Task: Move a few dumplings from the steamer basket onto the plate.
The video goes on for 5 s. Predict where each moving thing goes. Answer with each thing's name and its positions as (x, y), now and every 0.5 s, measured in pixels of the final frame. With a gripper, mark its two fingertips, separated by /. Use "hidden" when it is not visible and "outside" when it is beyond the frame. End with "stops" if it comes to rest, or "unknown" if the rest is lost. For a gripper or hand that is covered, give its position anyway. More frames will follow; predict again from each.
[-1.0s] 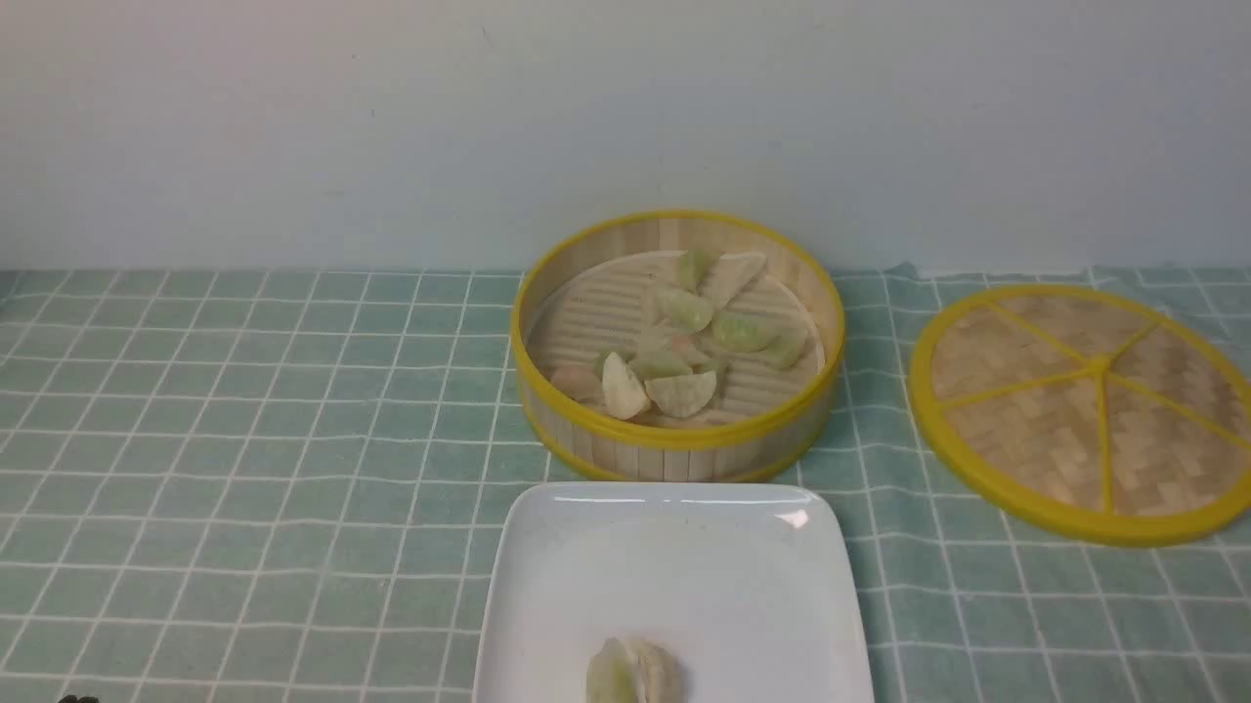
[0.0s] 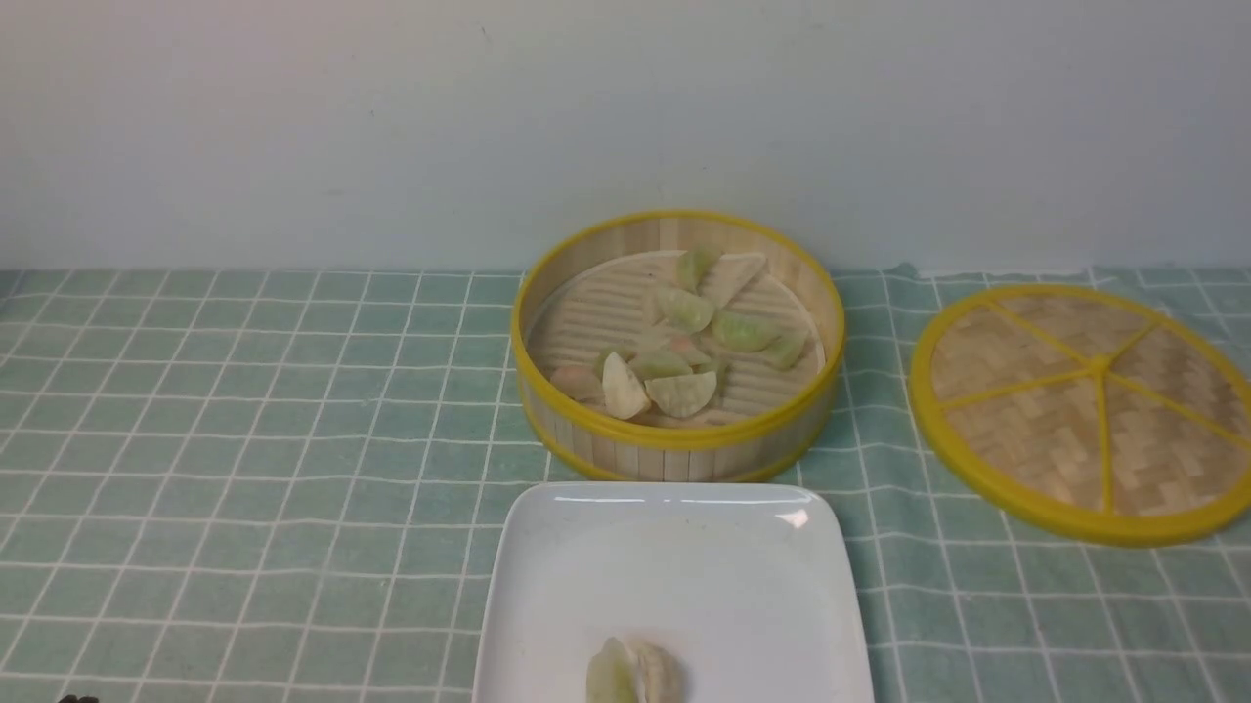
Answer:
green dumpling: (743, 332) (743, 332) (743, 332) (742, 326) (736, 293) (730, 261) (729, 312) (719, 572) (715, 676) stops
green dumpling: (782, 350) (782, 350) (782, 350) (782, 351) (785, 361) (787, 371) (788, 375) hidden hidden (788, 375) (788, 375)
robot's right gripper: outside outside (1121, 310)/(1121, 310) (811, 288)/(825, 280) (716, 338)/(767, 302) (736, 315)/(757, 302) (700, 323)/(727, 309) (715, 631)/(749, 608) (773, 442)/(794, 431) outside outside

